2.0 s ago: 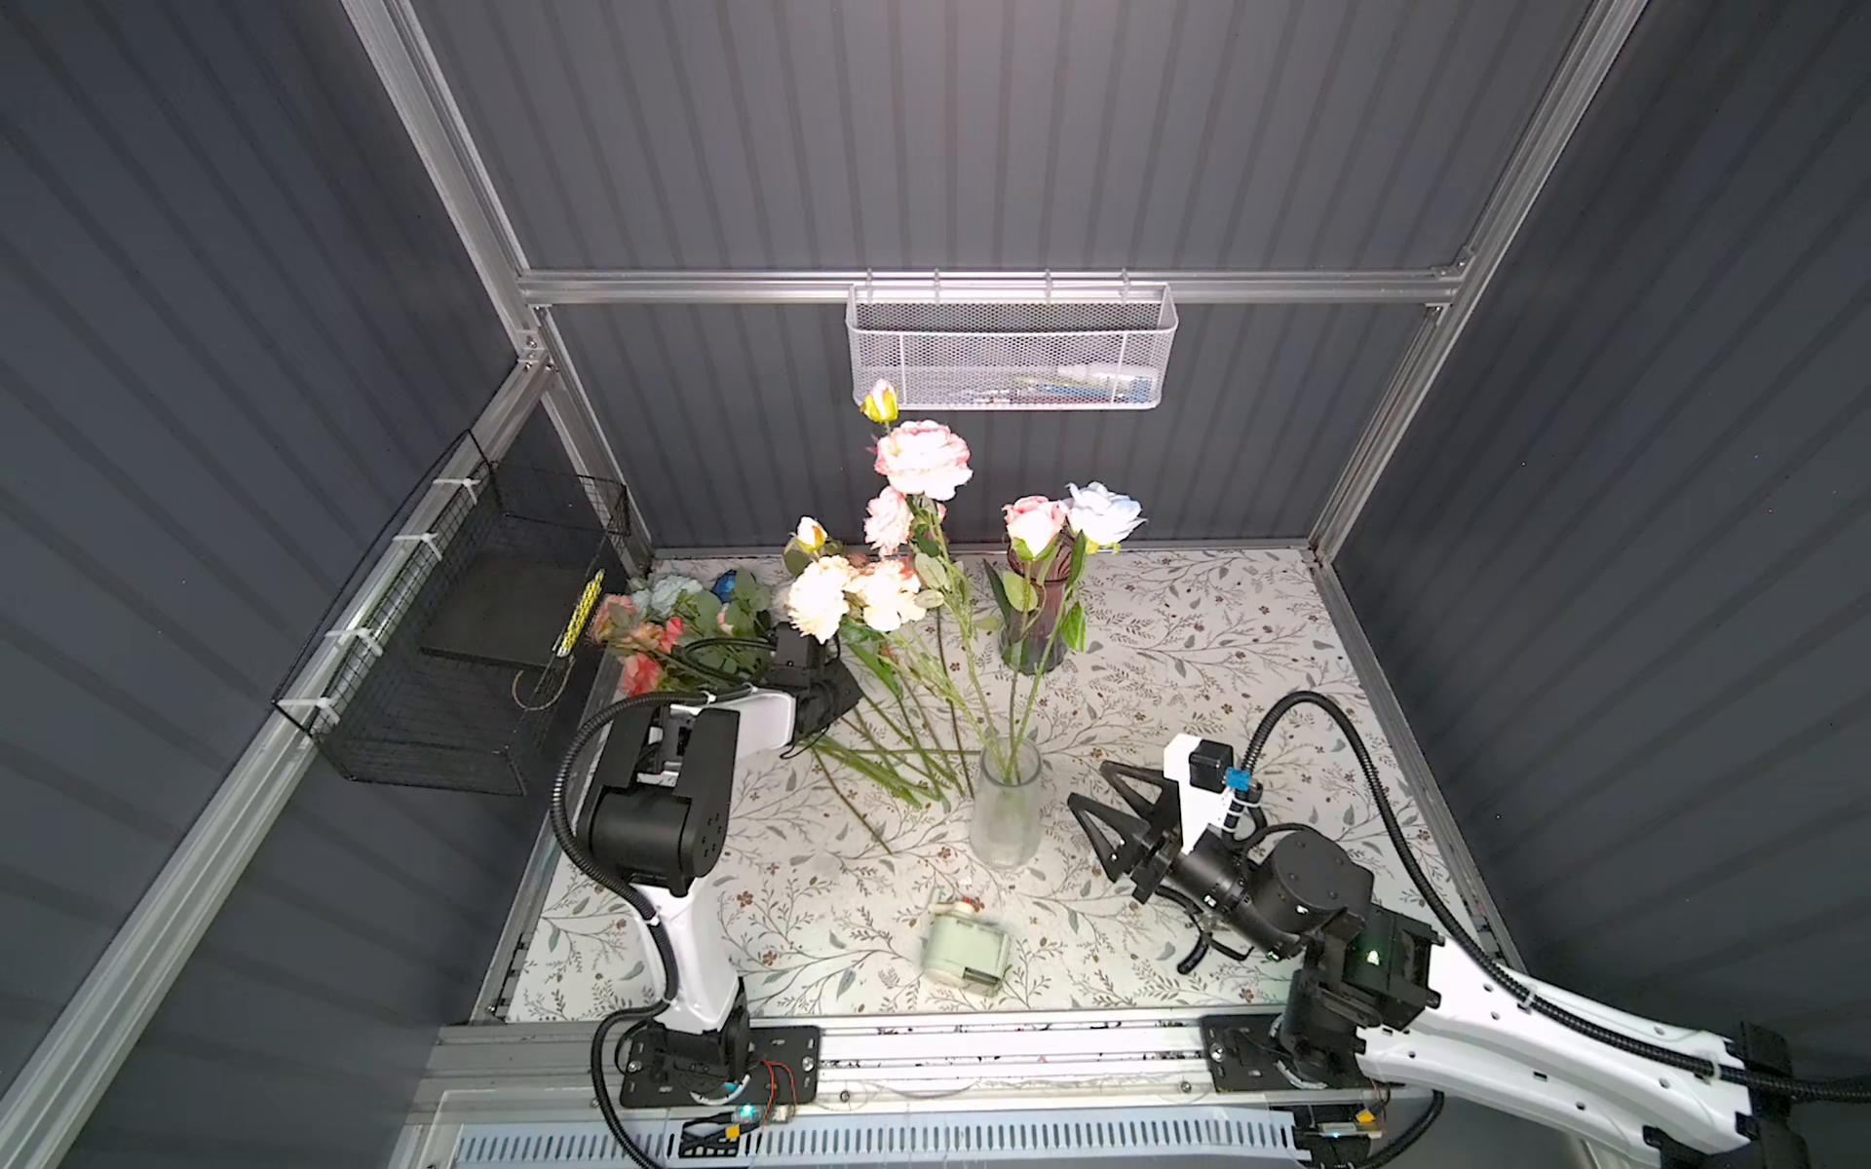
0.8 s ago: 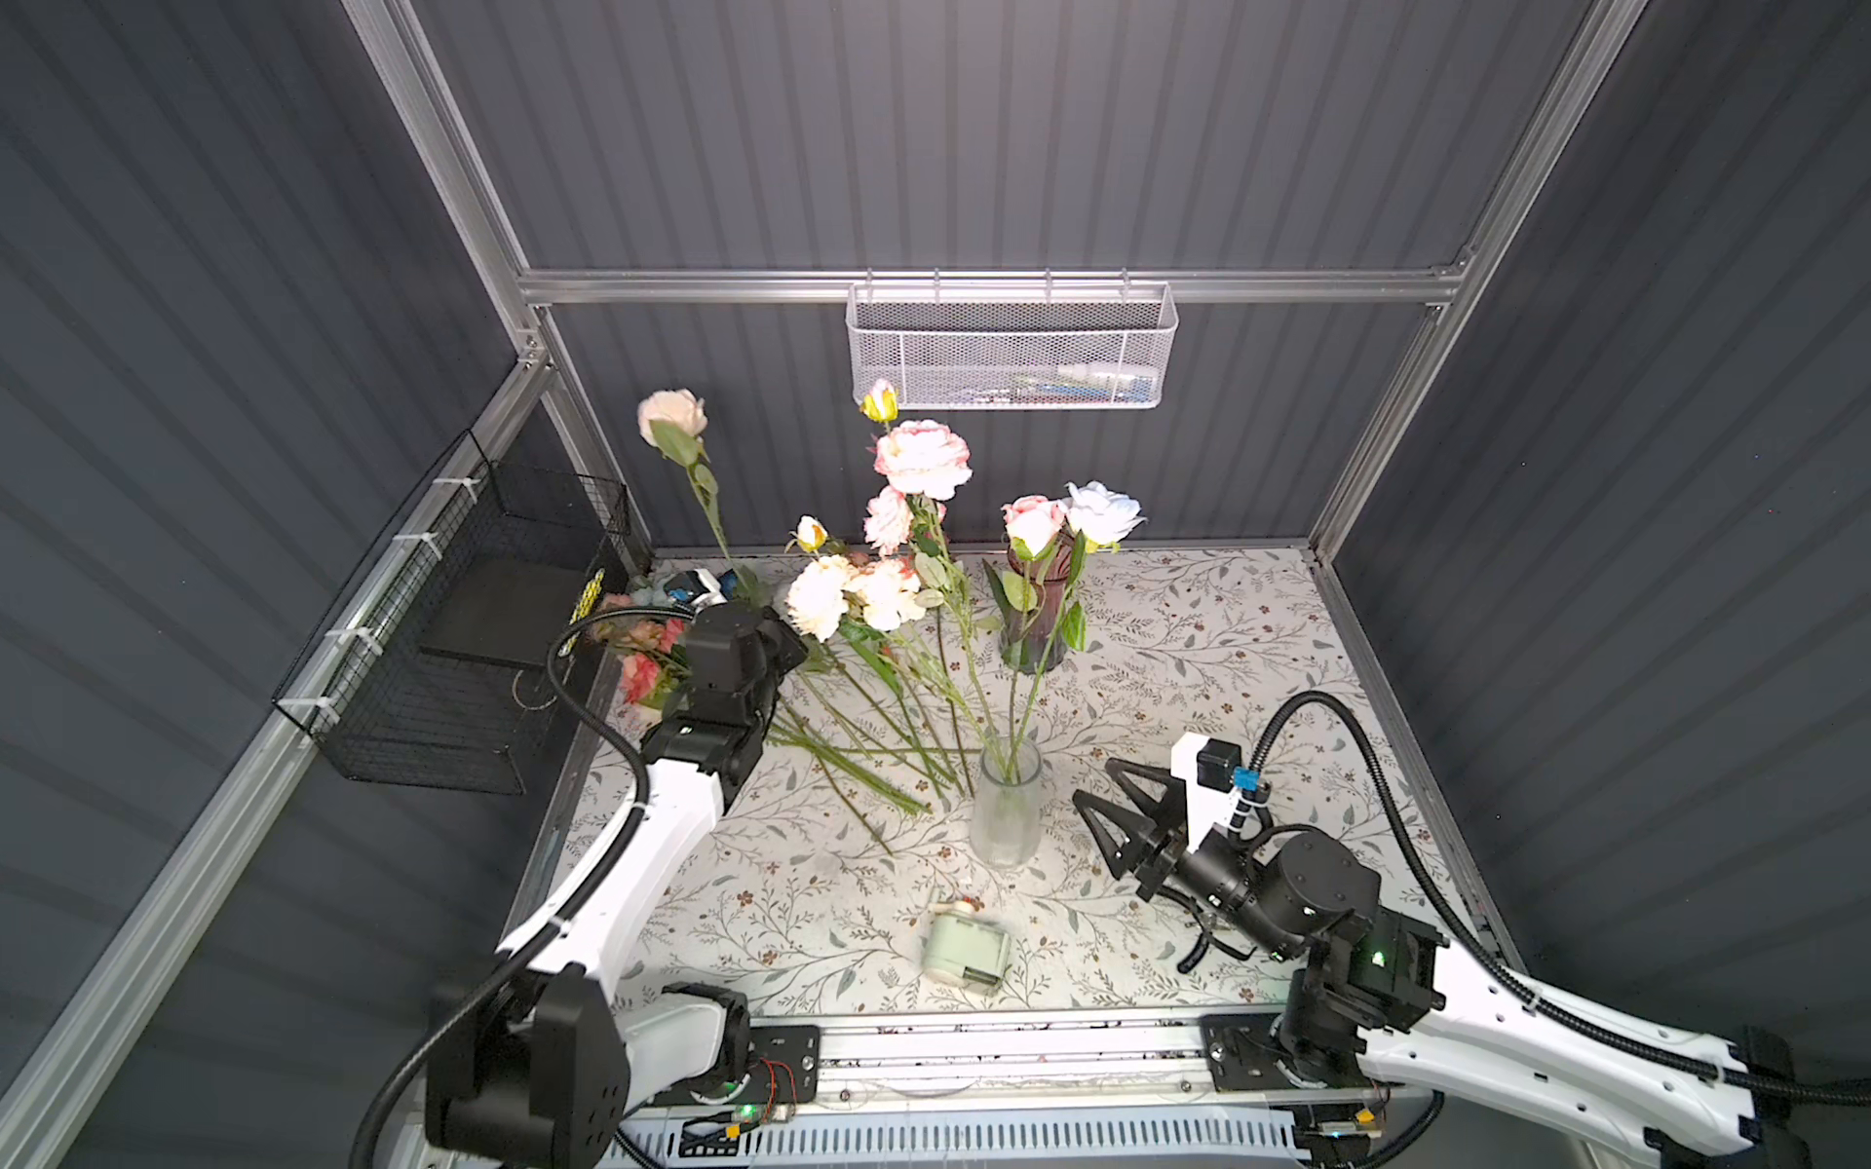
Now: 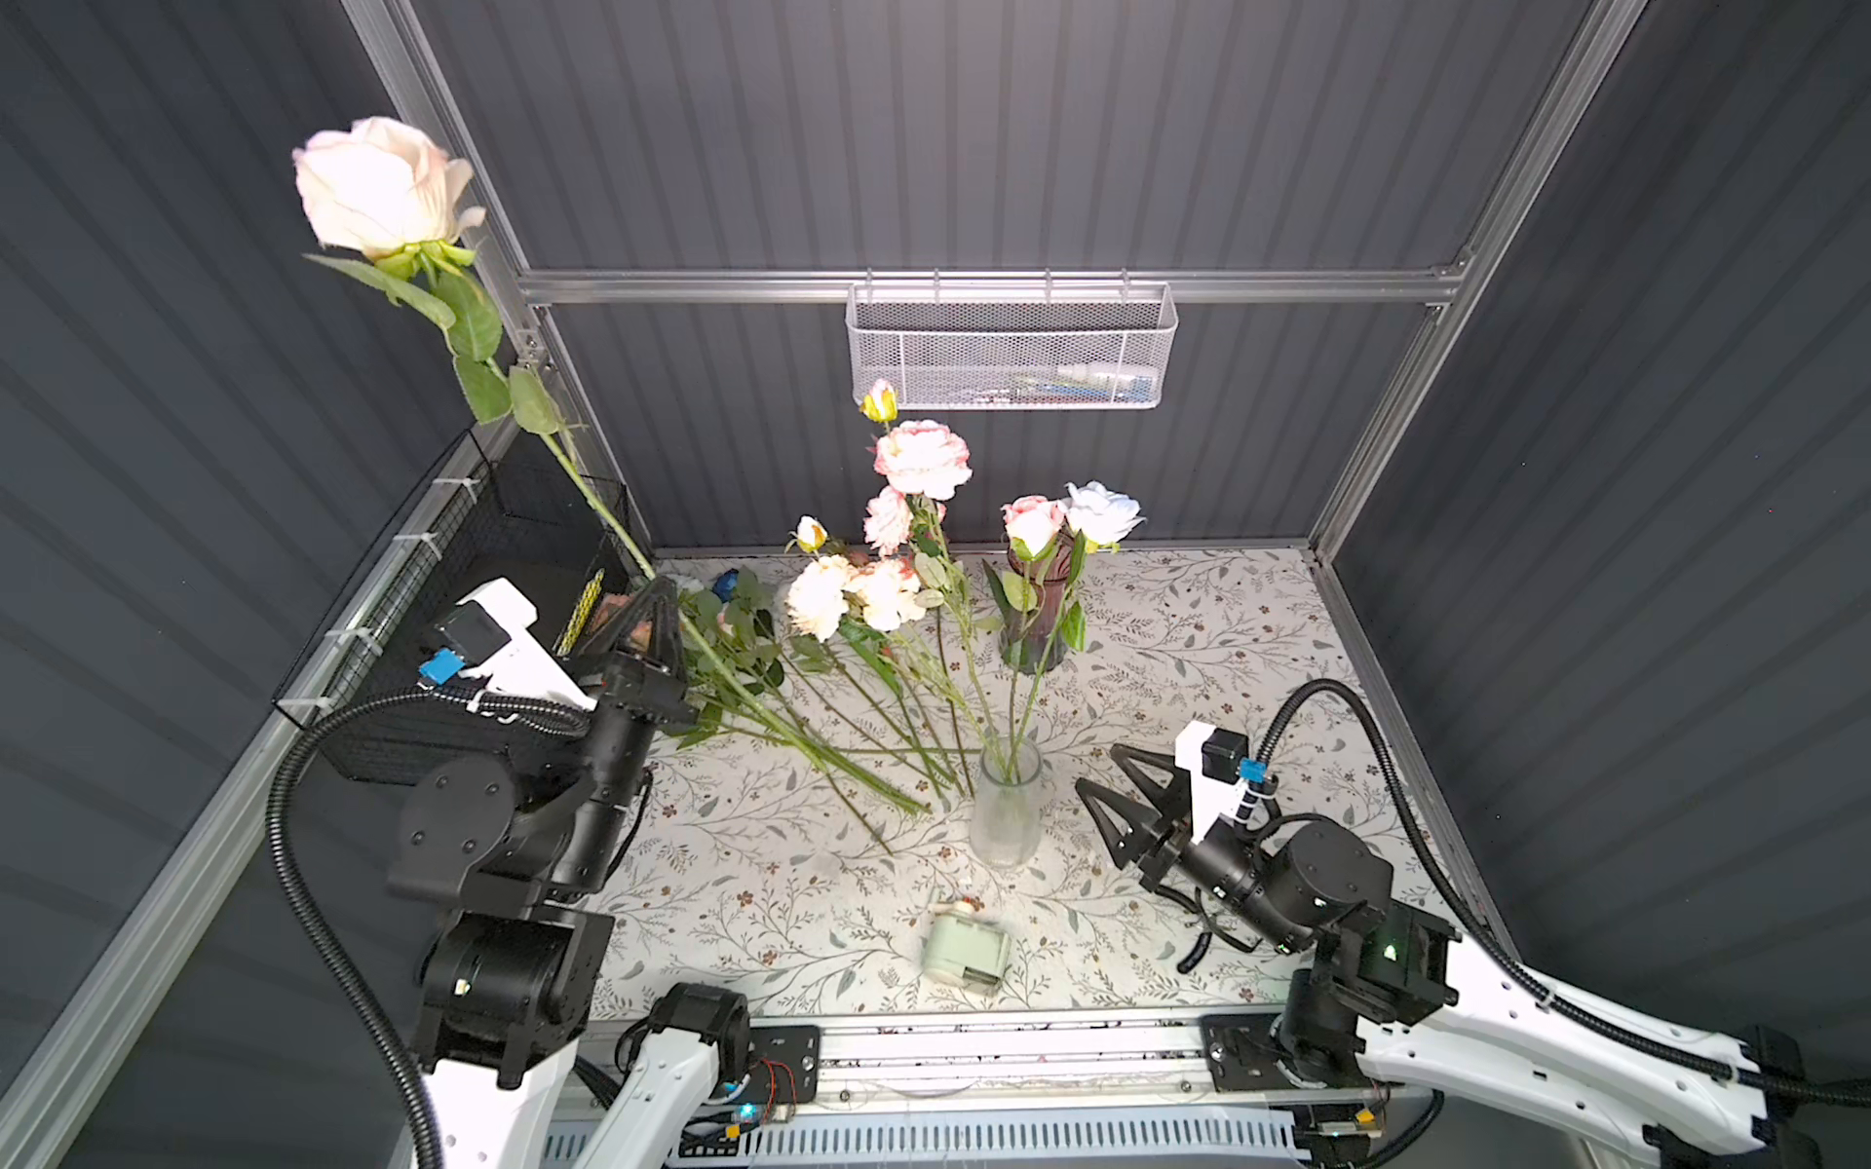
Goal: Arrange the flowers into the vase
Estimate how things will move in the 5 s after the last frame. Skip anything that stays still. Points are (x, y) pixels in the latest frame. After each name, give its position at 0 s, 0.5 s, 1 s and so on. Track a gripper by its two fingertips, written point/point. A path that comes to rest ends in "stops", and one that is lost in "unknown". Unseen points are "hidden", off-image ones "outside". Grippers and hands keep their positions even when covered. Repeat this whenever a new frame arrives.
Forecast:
cream rose: (526, 403) (669, 345) (667, 316) (749, 319) (820, 346) (922, 410) (1100, 506) (1017, 593) (944, 664) (913, 687) (904, 692)
robot's left gripper: (673, 580)/(675, 579) (762, 537)/(763, 537) (777, 527)/(779, 528) (821, 535)/(822, 536) (857, 562)/(857, 564) (794, 549)/(829, 596) (670, 687)/(722, 644) (677, 754)/(729, 699) (687, 759)/(740, 703) (739, 758)/(789, 713) (787, 706)/(818, 681)
robot's right gripper: (1079, 781)/(1111, 748) (1086, 772)/(1120, 739) (1027, 744)/(1058, 693) (839, 677)/(860, 614) (833, 669)/(840, 639) (900, 686)/(901, 682) (1014, 680)/(1017, 676) (1006, 670)/(1009, 667) (1001, 749)/(1038, 717) (1052, 761)/(1089, 728) (1077, 777)/(1114, 744)

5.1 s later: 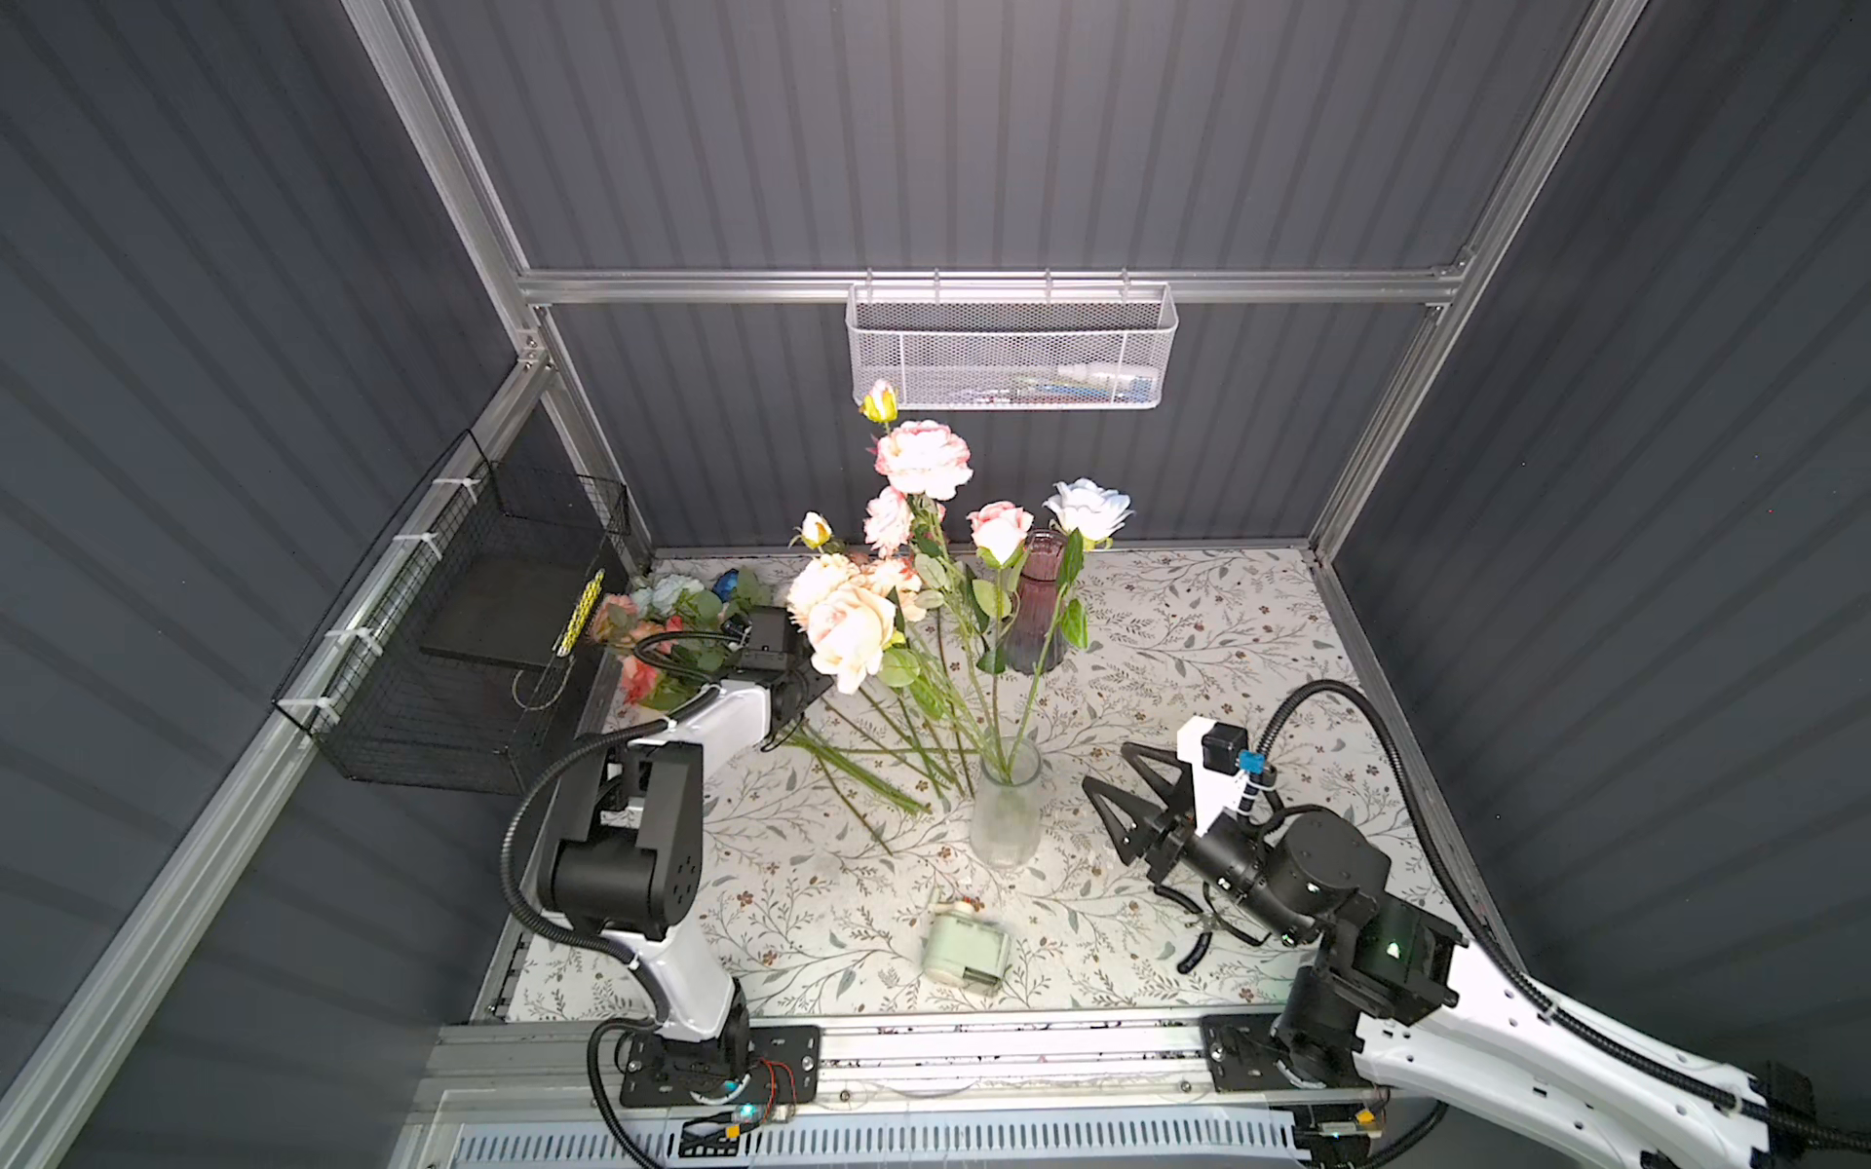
blue rose: (801, 669) (801, 669) (801, 660) (735, 610) (676, 535) (784, 462) (829, 423) (824, 411) (979, 437) (1145, 497) (1033, 567)
robot's left gripper: (787, 694)/(815, 671) (798, 680)/(814, 668) (797, 667)/(799, 666) (749, 615)/(751, 613) (703, 604)/(706, 603) (826, 558)/(827, 559) (845, 554)/(845, 556) (850, 558)/(850, 560) (830, 542)/(841, 599) (672, 665)/(730, 637) (681, 736)/(741, 686)
robot's right gripper: (1085, 779)/(1121, 747) (1102, 783)/(1139, 753) (1107, 781)/(1145, 752) (1108, 779)/(1146, 750) (1103, 777)/(1139, 746) (1070, 745)/(1091, 688) (875, 679)/(884, 621) (833, 683)/(830, 643) (876, 690)/(876, 686) (1069, 657)/(1070, 653) (1024, 631)/(1027, 628)

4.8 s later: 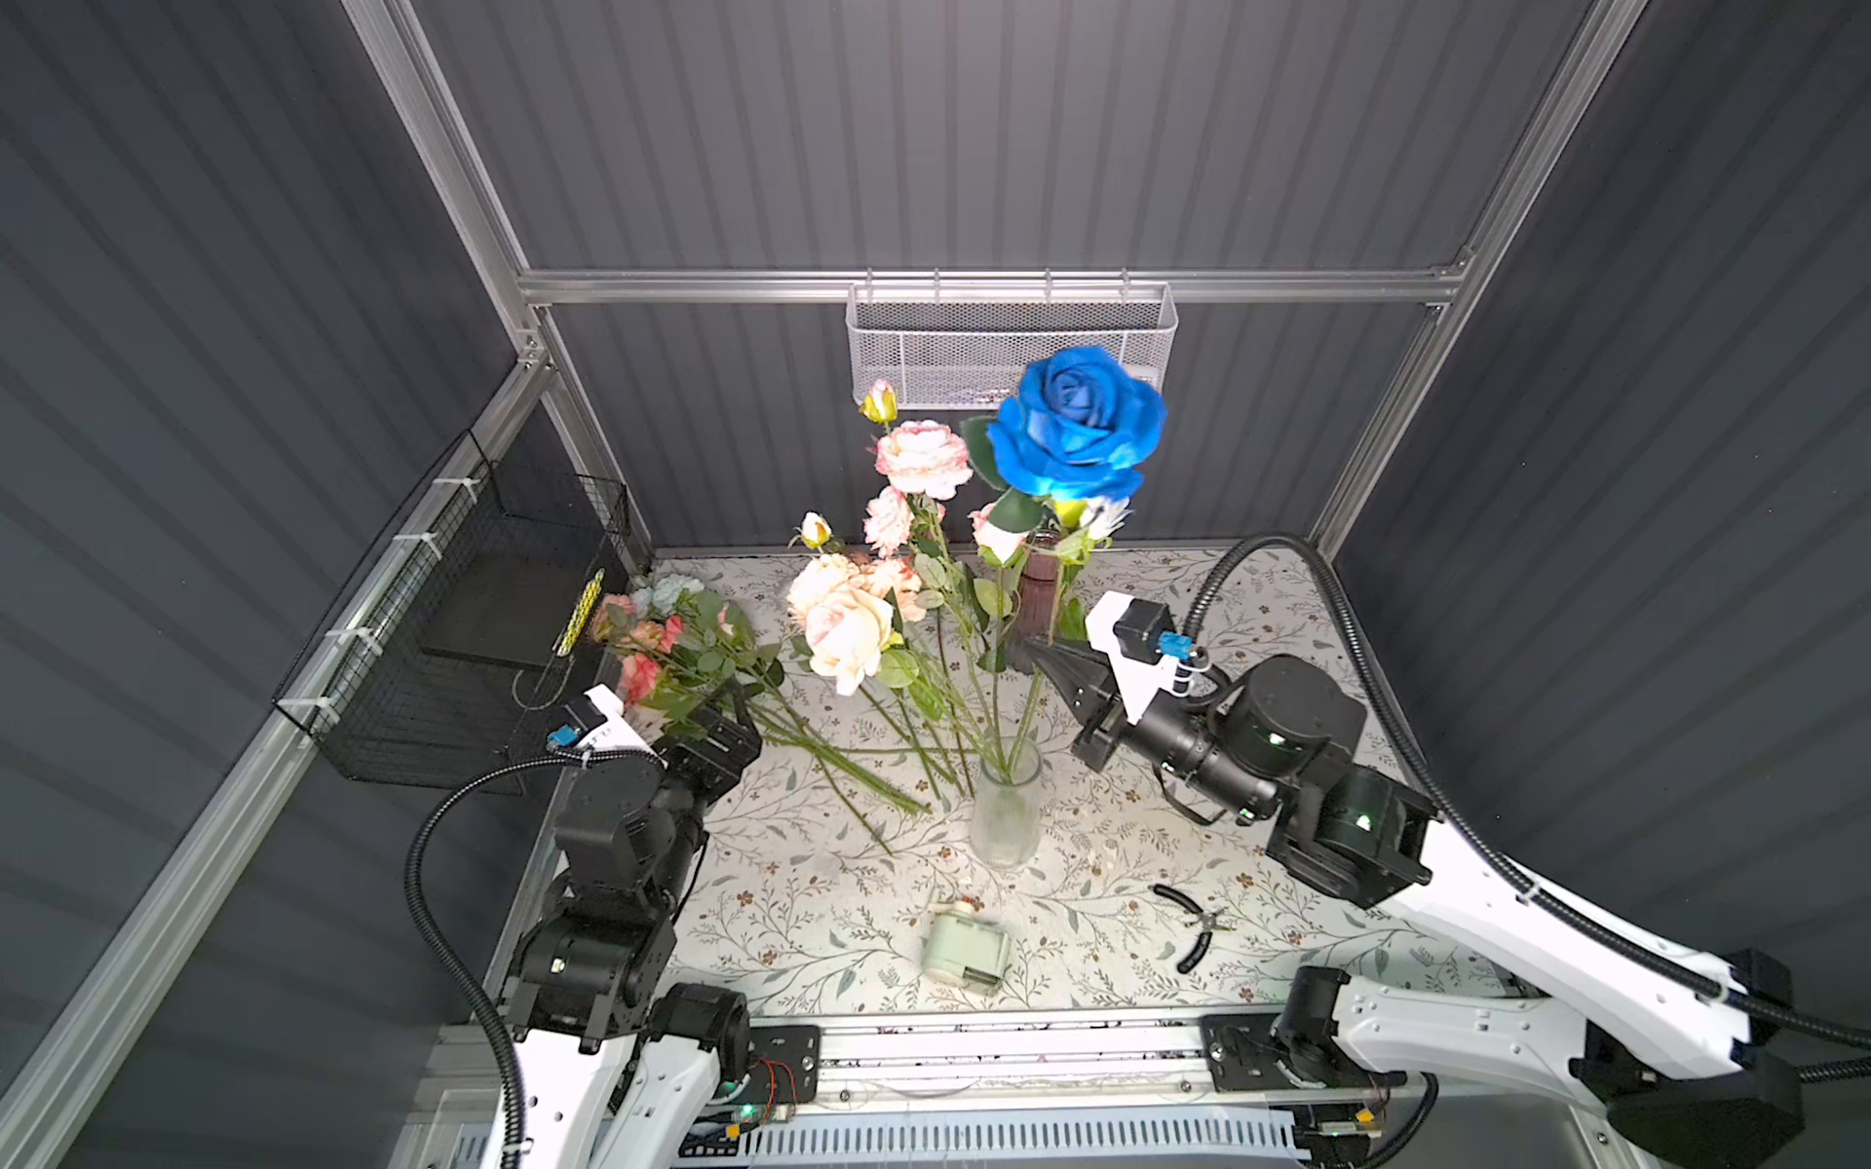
blue rose: (1047, 547) (1014, 599) (946, 763) (911, 764) (911, 784) (903, 801) stops
peach-pink multi-bloom flower stem: (725, 690) (725, 690) (725, 690) (725, 690) (725, 690) (725, 690) (725, 666) (702, 631) (555, 345) (692, 321) (817, 311)
robot's left gripper: (677, 735)/(737, 686) (689, 741)/(750, 691) (704, 745)/(765, 695) (776, 742)/(812, 714) (771, 737)/(791, 718) (781, 722)/(791, 711) (777, 688)/(779, 686) (732, 627)/(734, 626) (713, 536)/(716, 536) (769, 563)/(772, 565) (811, 604)/(813, 608)
robot's right gripper: (1028, 643)/(1030, 640) (1013, 671)/(1027, 656) (1045, 725)/(1084, 688) (1092, 751)/(1128, 718) (1102, 759)/(1139, 727) (1099, 759)/(1136, 728) (1103, 756)/(1140, 726) (1102, 755)/(1139, 725) (1080, 690)/(1110, 643) (945, 629)/(952, 563) (817, 610)/(812, 542)

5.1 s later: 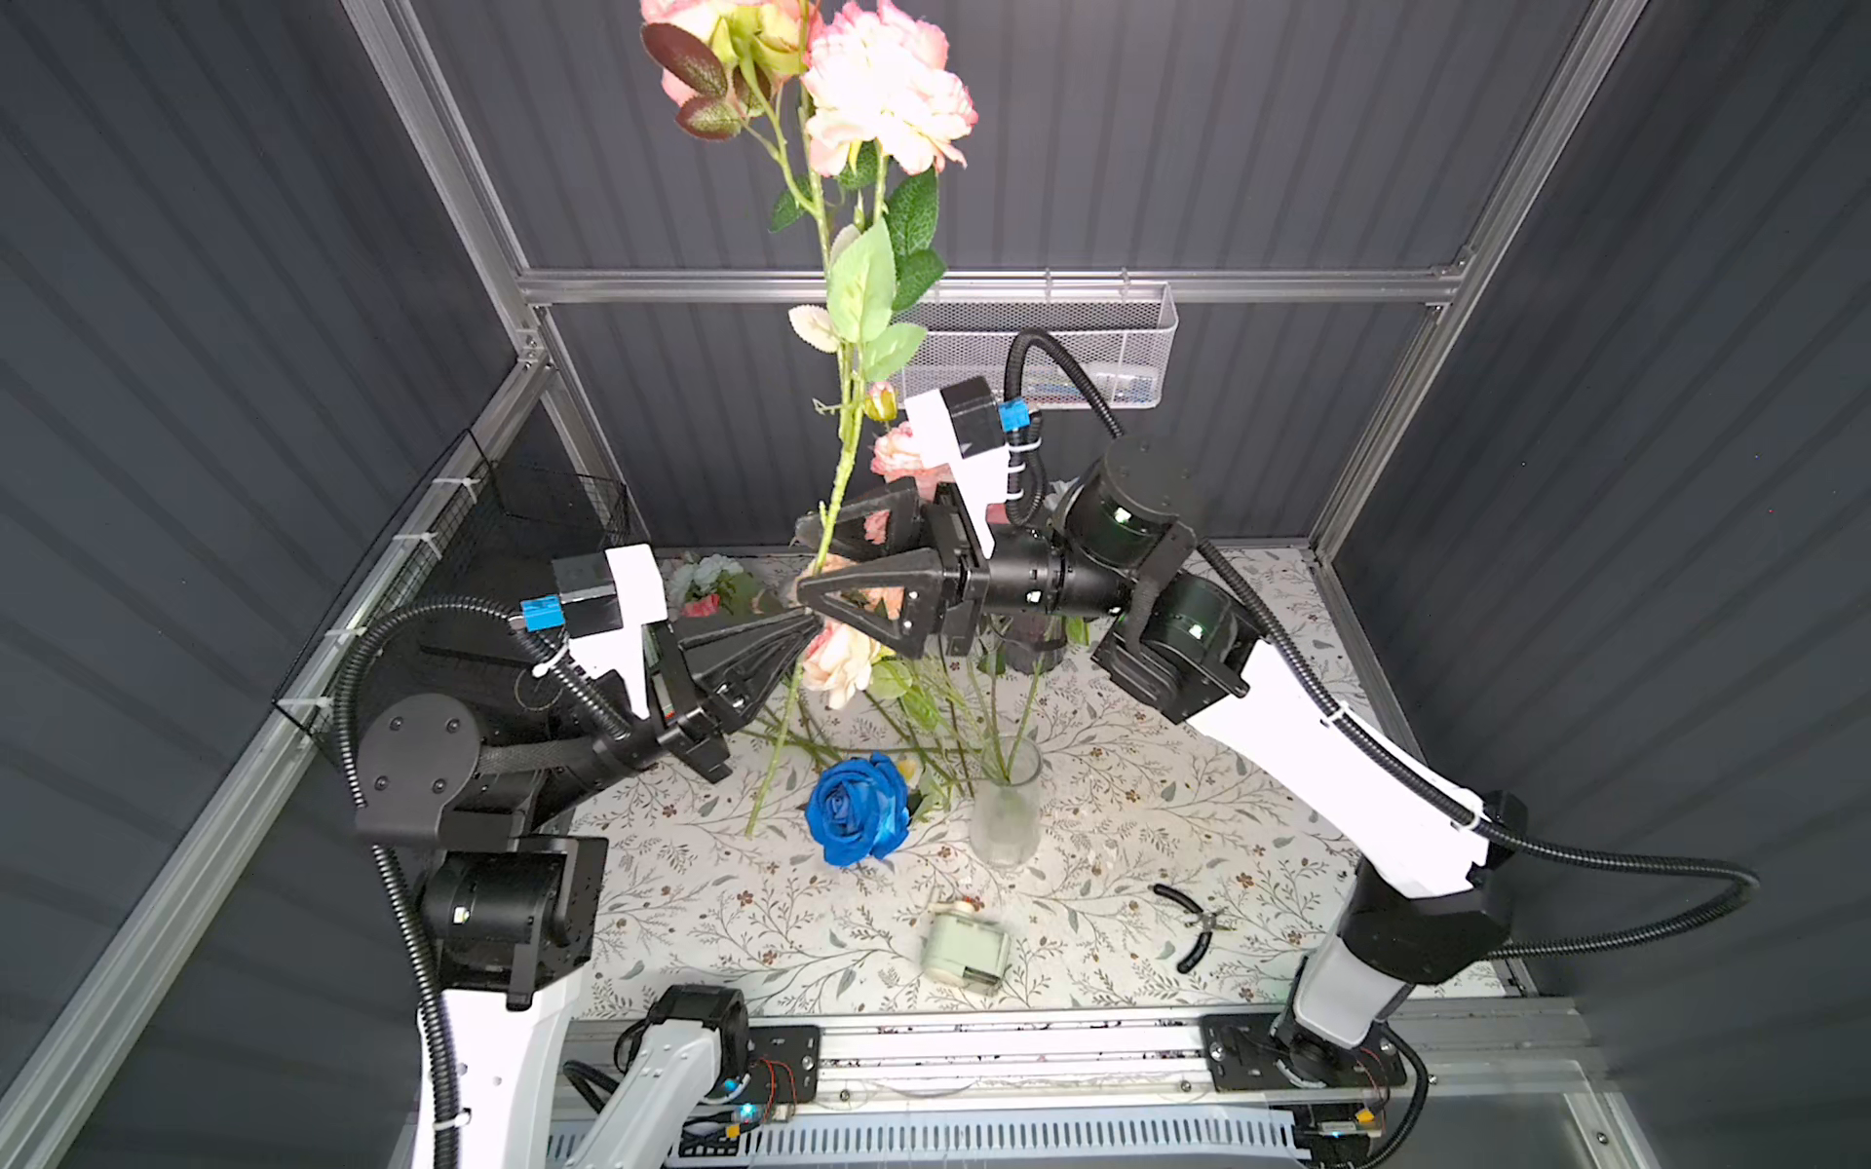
peach-pink multi-bloom flower stem: (836, 316) (969, 297) (1287, 350) (1608, 521) (1385, 481) (1161, 441) (1058, 524) (1045, 575) (1062, 580) (1084, 583) (1093, 584)
robot's left gripper: (815, 611)/(817, 615) (779, 554)/(841, 638) (666, 554)/(757, 595) (629, 582)/(724, 599) (650, 625)/(737, 627) (660, 637)/(745, 637) (675, 645)/(756, 643) (688, 646)/(765, 641) (697, 646)/(771, 640) (696, 647)/(769, 639) (682, 668)/(752, 644)
robot's right gripper: (801, 596)/(797, 535) (800, 557)/(800, 551) (1071, 451)/(1070, 445) (1402, 560)/(1400, 552) (1133, 568)/(1135, 565) (1064, 588)/(1067, 585) (1021, 689)/(1023, 687) (1015, 718)/(1021, 711) (1008, 751)/(1035, 720) (1017, 770)/(1062, 714) (1041, 776)/(1081, 719)

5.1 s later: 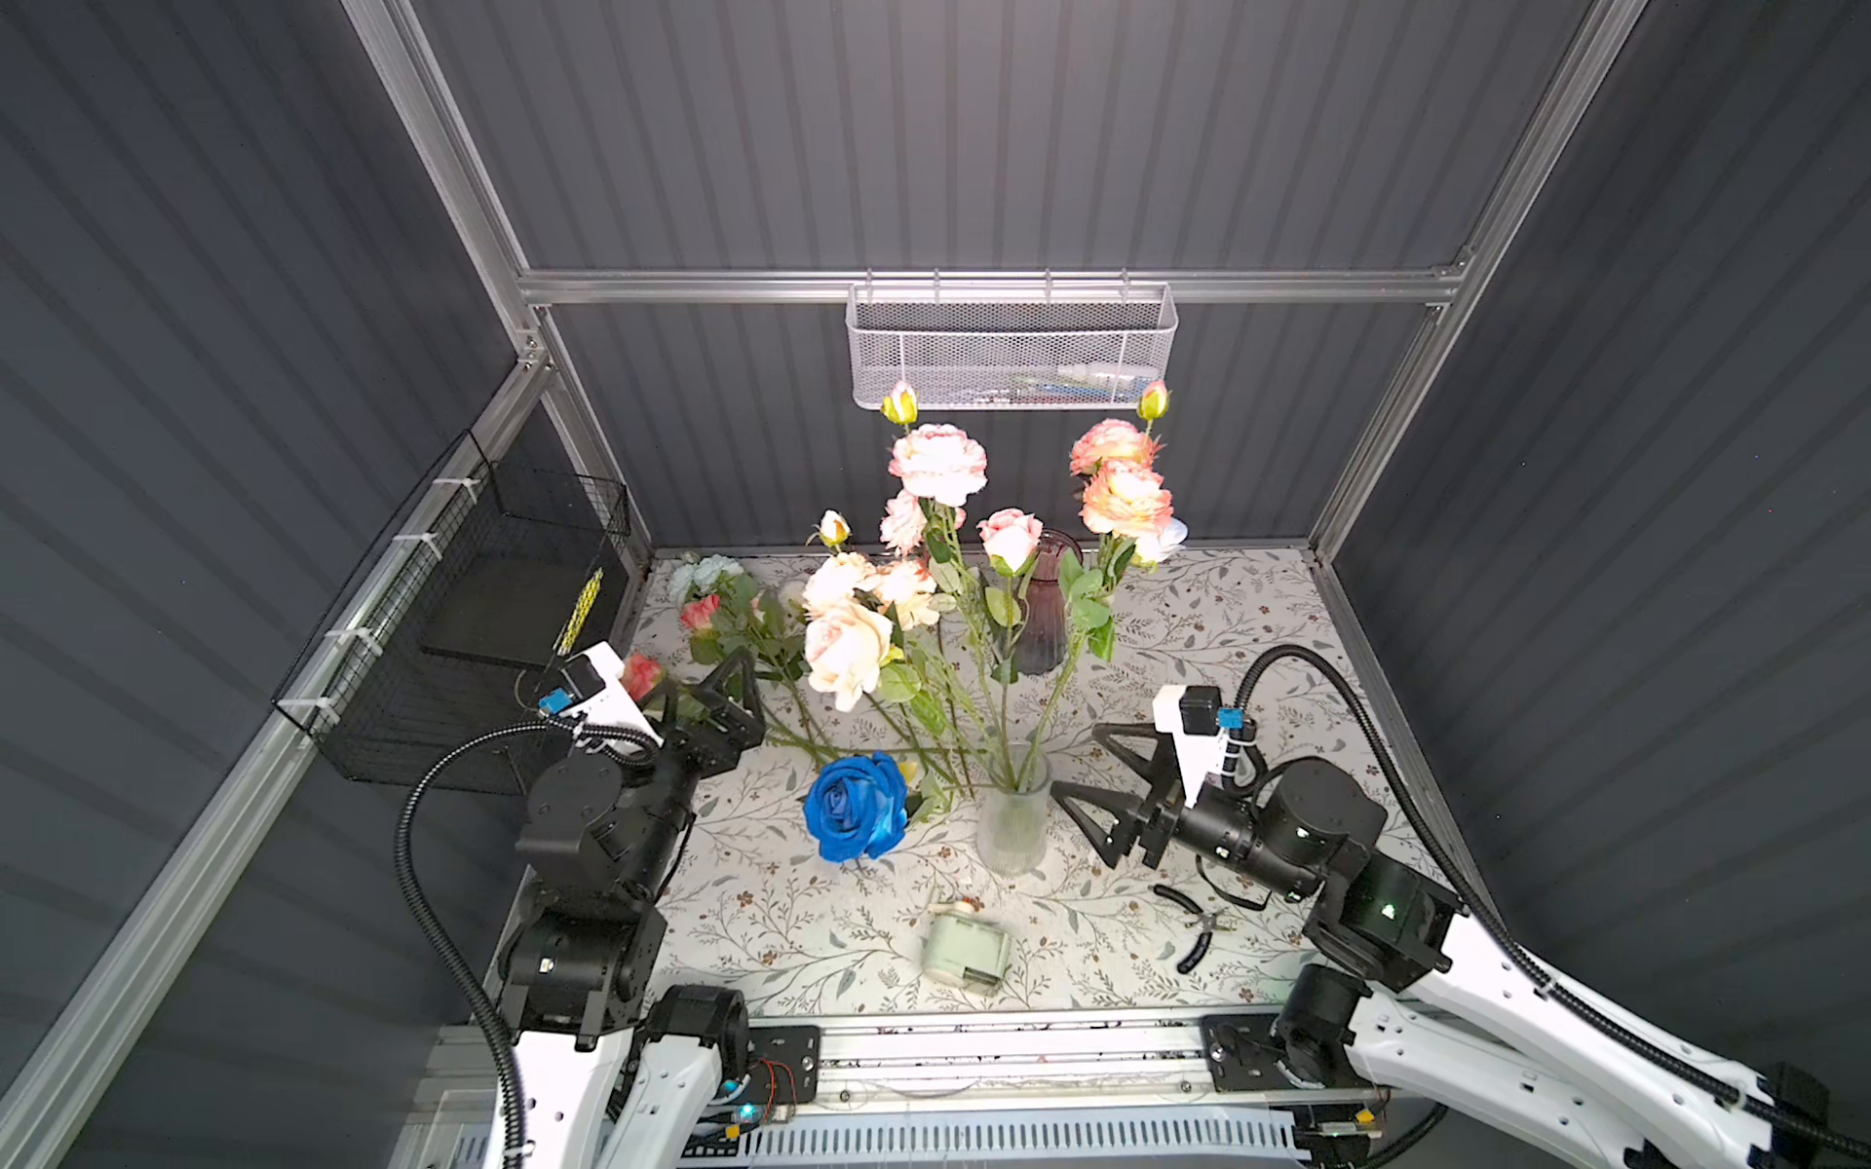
coral-red rose: (748, 722) (748, 722) (748, 722) (748, 722) (748, 722) (748, 722) (746, 715) (719, 642) (684, 544) (601, 361) (575, 201)
robot's left gripper: (676, 680)/(746, 651) (710, 720)/(756, 688) (774, 745)/(795, 727) (784, 687)/(799, 675) (762, 695)/(777, 682) (742, 723)/(761, 705) (755, 722)/(761, 716) (733, 666)/(735, 664) (723, 591)/(725, 590) (669, 438)/(672, 437) (650, 266)/(652, 267)
robot's right gripper: (1054, 786)/(1092, 731) (1079, 822)/(1112, 781) (1089, 825)/(1124, 793) (1097, 832)/(1134, 802) (1098, 833)/(1137, 804) (1099, 837)/(1139, 809) (1100, 838)/(1140, 810) (1100, 837)/(1140, 809) (1108, 815)/(1147, 783) (1109, 798)/(1145, 761) (1115, 760)/(1146, 711)

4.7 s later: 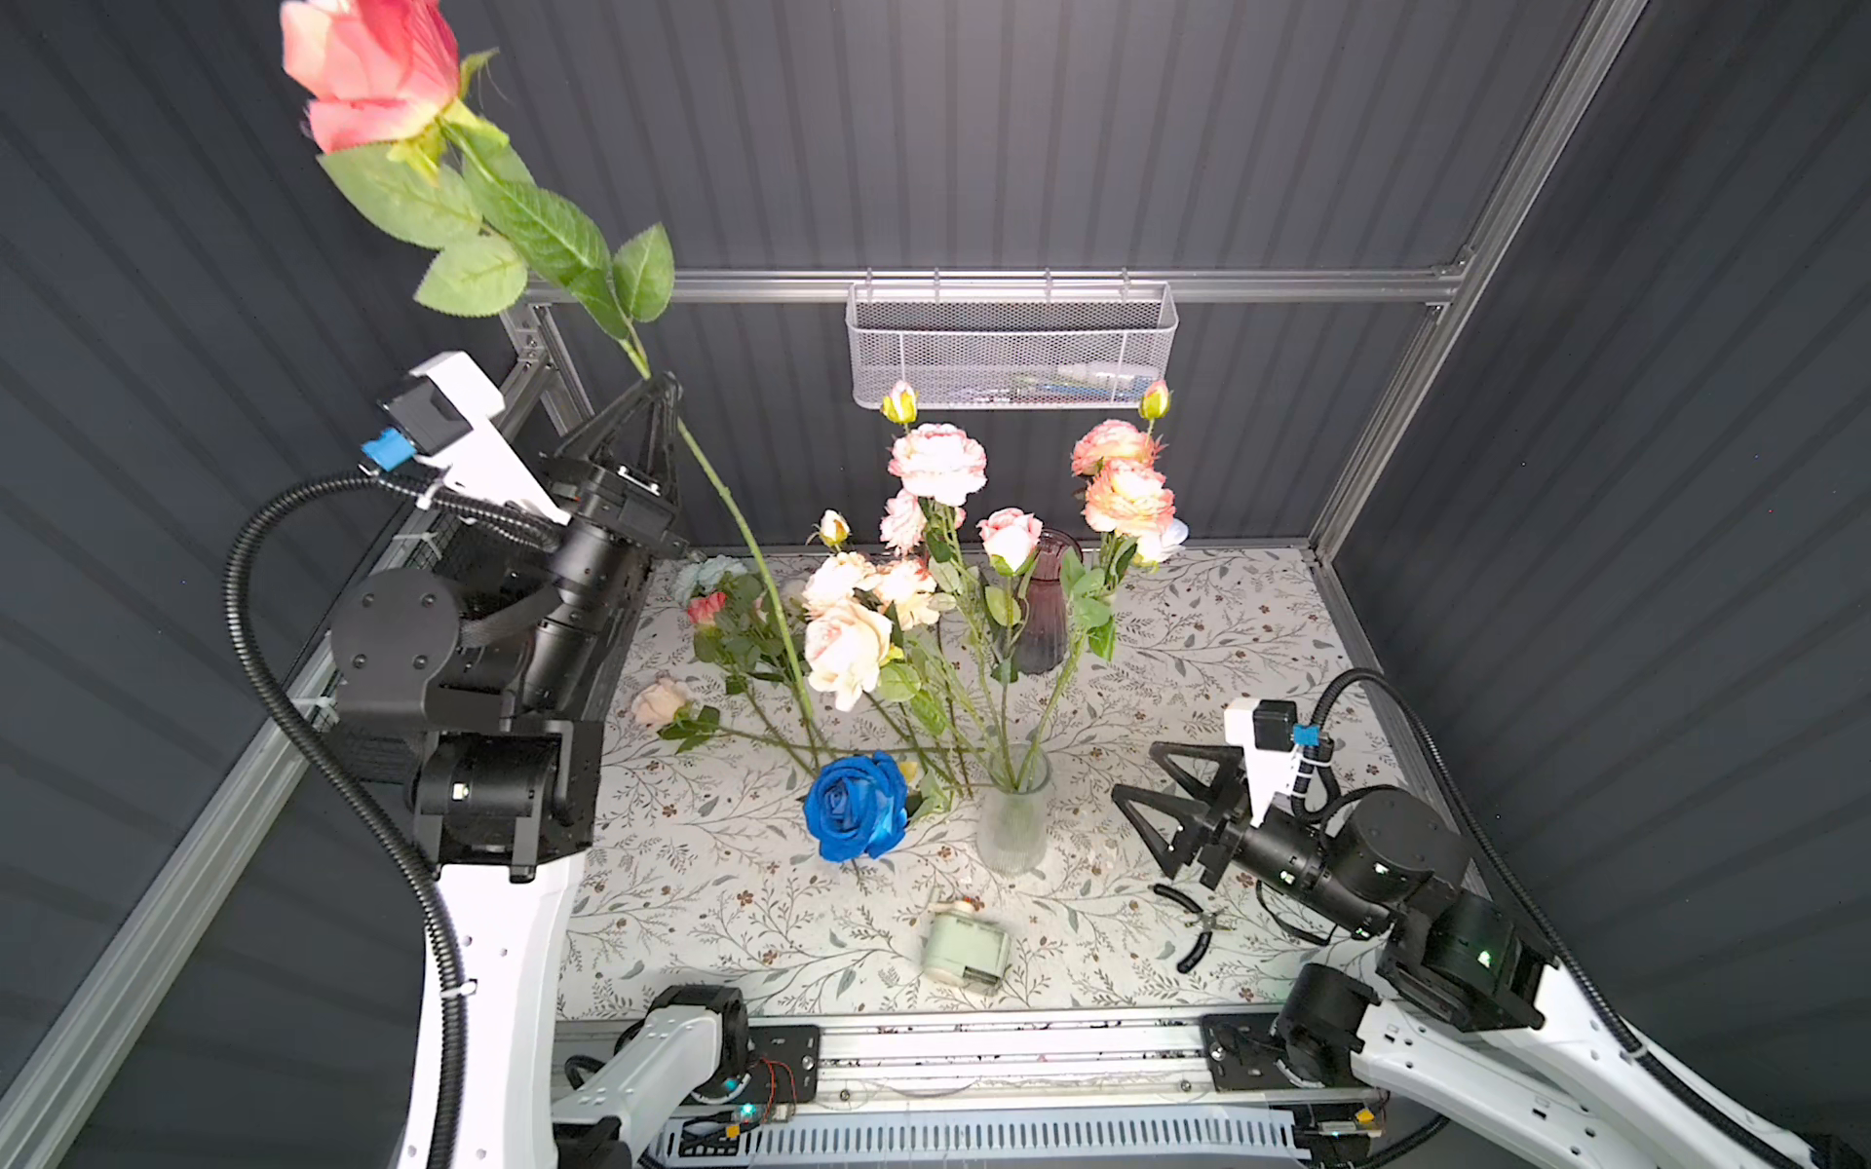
coral-red rose: (567, 281) (579, 161) (614, 210) (620, 216) (623, 216) (808, 158) (984, 233) (1076, 342) (1047, 453) (987, 507) (973, 590)
robot's left gripper: (664, 380)/(668, 381) (662, 253)/(664, 255) (697, 299)/(698, 301) (704, 305)/(705, 306) (705, 304)/(709, 310) (677, 320)/(709, 349) (610, 409)/(675, 427) (641, 566)/(706, 562) (681, 641)/(741, 626) (697, 650)/(754, 634) (710, 656)/(766, 639)
robot's right gripper: (1113, 789)/(1148, 748) (1102, 731)/(1129, 675) (895, 522)/(910, 451) (783, 495)/(782, 464) (777, 484)/(776, 482) (831, 406)/(830, 401) (1051, 436)/(1050, 430) (1101, 618)/(1102, 613) (1059, 644)/(1060, 641) (1024, 670)/(1027, 666) (1012, 724)/(1025, 703)

